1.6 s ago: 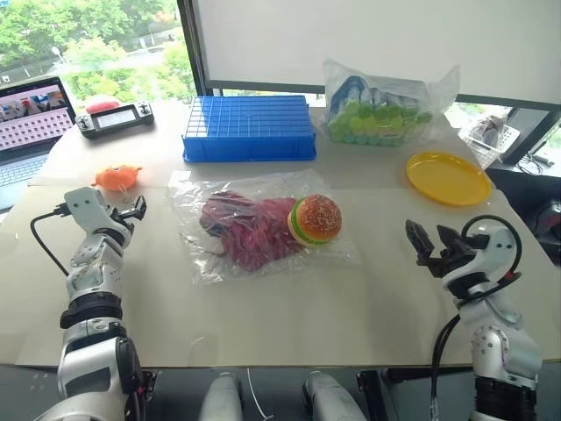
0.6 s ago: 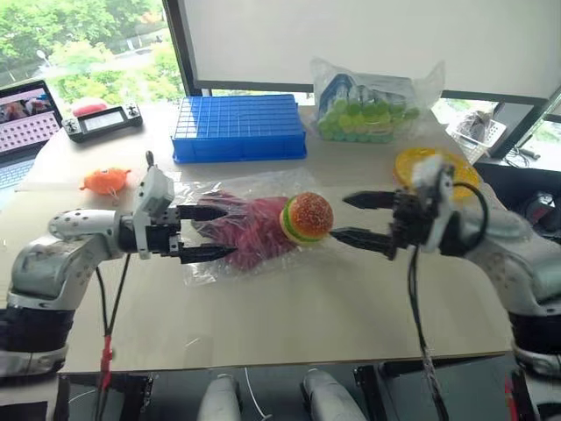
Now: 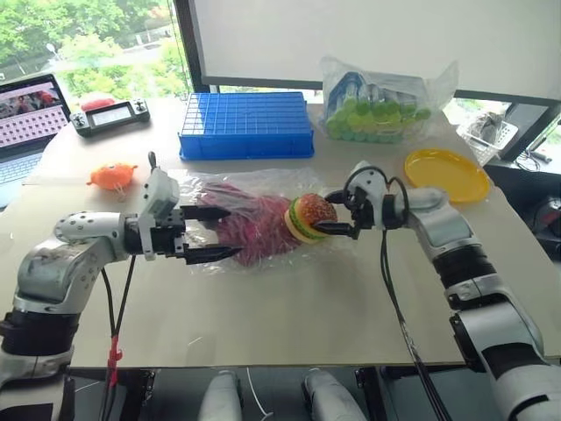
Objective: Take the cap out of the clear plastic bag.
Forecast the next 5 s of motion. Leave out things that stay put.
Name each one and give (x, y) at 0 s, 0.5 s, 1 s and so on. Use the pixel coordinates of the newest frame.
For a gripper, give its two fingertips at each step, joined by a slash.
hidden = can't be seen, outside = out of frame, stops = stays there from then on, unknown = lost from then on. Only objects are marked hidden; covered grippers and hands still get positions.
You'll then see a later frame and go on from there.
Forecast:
toy hamburger: (311, 218) (327, 209) (343, 200) (456, 152) hidden hidden hidden hidden hidden hidden hidden
red baseball cap: (252, 225) (252, 227) (253, 230) (251, 230) (245, 231) (249, 230) (257, 229) (257, 229) (257, 229) (258, 229) (263, 228)
clear plastic bag: (262, 221) (264, 222) (266, 224) (263, 224) (258, 225) (262, 224) (270, 222) (270, 222) (270, 222) (271, 221) (278, 219)
left gripper: (244, 249)/(231, 212) (246, 247)/(234, 211) (248, 246)/(236, 210) (254, 249)/(242, 212) (256, 251)/(243, 215) (258, 249)/(245, 213) (255, 245)/(241, 211) (249, 235)/(234, 205) (244, 225)/(228, 197) (244, 218)/(229, 190) (251, 229)/(239, 205)
right gripper: (312, 225)/(323, 198) (330, 213)/(340, 195) (349, 201)/(358, 191) (454, 169)/(456, 147) (458, 175)/(457, 153) (423, 154)/(435, 138) (363, 218)/(366, 193) (342, 247)/(356, 221) (326, 271)/(349, 243) (330, 273)/(354, 245) (344, 270)/(371, 242)

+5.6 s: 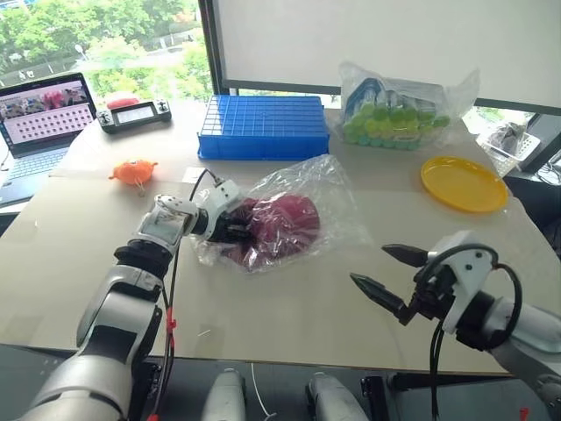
red baseball cap: (270, 230) (272, 227) (272, 224) (275, 216) (282, 216) (280, 217) (281, 217) (282, 217) (283, 216) (287, 215) (290, 215)
clear plastic bag: (283, 217) (284, 215) (283, 217) (289, 216) (299, 219) (295, 221) (296, 221) (297, 221) (298, 220) (302, 219) (304, 219)
left gripper: (253, 236)/(248, 224) (256, 229)/(254, 225) (260, 218)/(258, 214) (264, 204)/(262, 200) (267, 203)/(268, 192) (259, 209)/(266, 175) (279, 234)/(290, 196) (311, 276)/(330, 238) (337, 282)/(352, 243) (344, 273)/(355, 237) (339, 268)/(351, 241)
right gripper: (350, 274)/(381, 247) (353, 274)/(385, 249) (356, 269)/(387, 245) (365, 263)/(396, 240) (371, 258)/(403, 236) (369, 257)/(400, 235) (379, 255)/(410, 233) (383, 257)/(415, 237) (382, 287)/(410, 263) (381, 304)/(406, 277) (379, 301)/(405, 274)

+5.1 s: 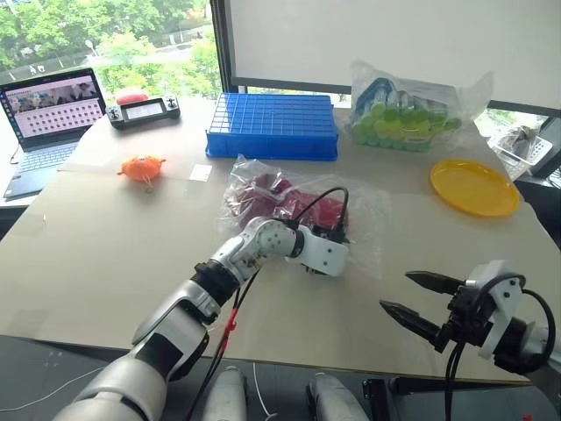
red baseball cap: (290, 215) (272, 211) (249, 205) (226, 200) (219, 193) (217, 189) (222, 189) (221, 189) (220, 189) (226, 191) (231, 192)
clear plastic bag: (305, 218) (286, 217) (263, 215) (240, 213) (231, 208) (230, 204) (236, 204) (234, 203) (233, 203) (239, 196) (243, 192)
left gripper: (337, 268)/(350, 242) (307, 257)/(311, 248) (271, 253)/(272, 246) (236, 248)/(233, 245) (204, 234)/(202, 216) (212, 221)/(209, 192) (272, 235)/(266, 207) (262, 232)/(259, 209) (252, 223)/(252, 217) (254, 185)/(253, 180) (256, 162)/(254, 158)
right gripper: (379, 301)/(405, 274) (376, 293)/(400, 266) (371, 283)/(393, 256) (366, 273)/(387, 246) (357, 273)/(376, 246) (354, 272)/(371, 245) (353, 270)/(371, 243) (354, 269)/(373, 242) (353, 267)/(374, 240) (278, 234)/(300, 205) (229, 207)/(251, 177)

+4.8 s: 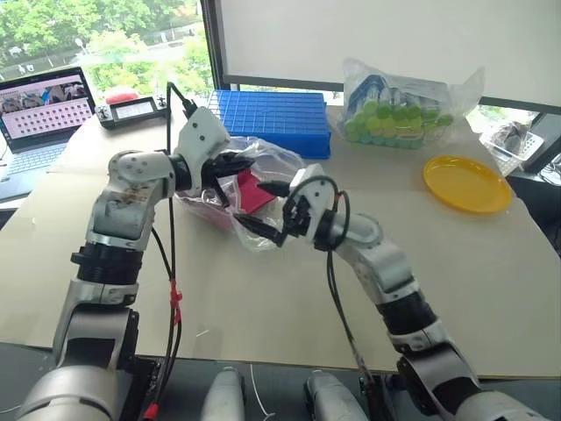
red baseball cap: (230, 192) (231, 193) (231, 194) (232, 194) (234, 193) (233, 189) (232, 194) (235, 193) (247, 200) (269, 200) (291, 199)
clear plastic bag: (242, 192) (244, 193) (246, 194) (247, 193) (247, 192) (241, 189) (236, 196) (241, 197) (255, 203) (264, 198) (273, 193)
left gripper: (255, 162)/(253, 159) (260, 163)/(258, 159) (265, 165)/(264, 161) (265, 164)/(263, 161) (262, 163)/(260, 159) (258, 169)/(256, 165) (261, 175)/(259, 171) (262, 177)/(260, 174) (264, 176)/(262, 173) (267, 176)/(265, 172) (271, 176)/(269, 172)
right gripper: (233, 215)/(256, 184) (234, 207)/(249, 179) (241, 207)/(246, 182) (250, 208)/(254, 190) (263, 213)/(268, 197) (260, 217)/(262, 192) (250, 224)/(248, 196) (255, 210)/(255, 206) (269, 218)/(268, 213) (298, 209)/(299, 204) (328, 200)/(329, 196)

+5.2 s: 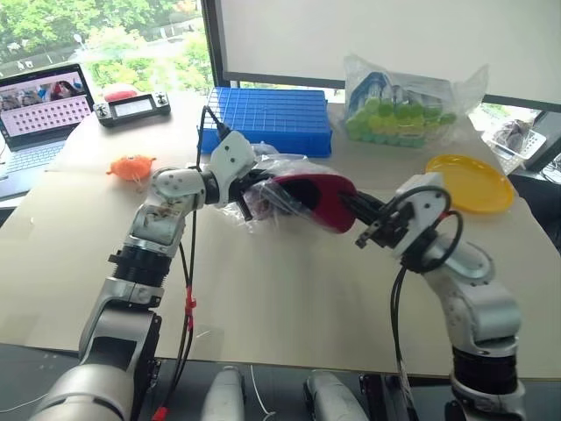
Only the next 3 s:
red baseball cap: (300, 199) (419, 90) (413, 85) (344, 169) (316, 203) stops
clear plastic bag: (276, 190) (280, 203) (282, 219) (278, 233) (276, 238) stops
left gripper: (273, 175)/(270, 172) (273, 202)/(268, 196) (272, 232)/(271, 216) (269, 252)/(275, 218) (245, 245)/(245, 212) (193, 205)/(175, 198) (161, 182)/(133, 189)
right gripper: (339, 196)/(341, 192) (465, 108)/(470, 105) (445, 119)/(453, 110) (363, 220)/(375, 194) (344, 249)/(366, 224) (385, 225)/(416, 218) (410, 210)/(445, 215)

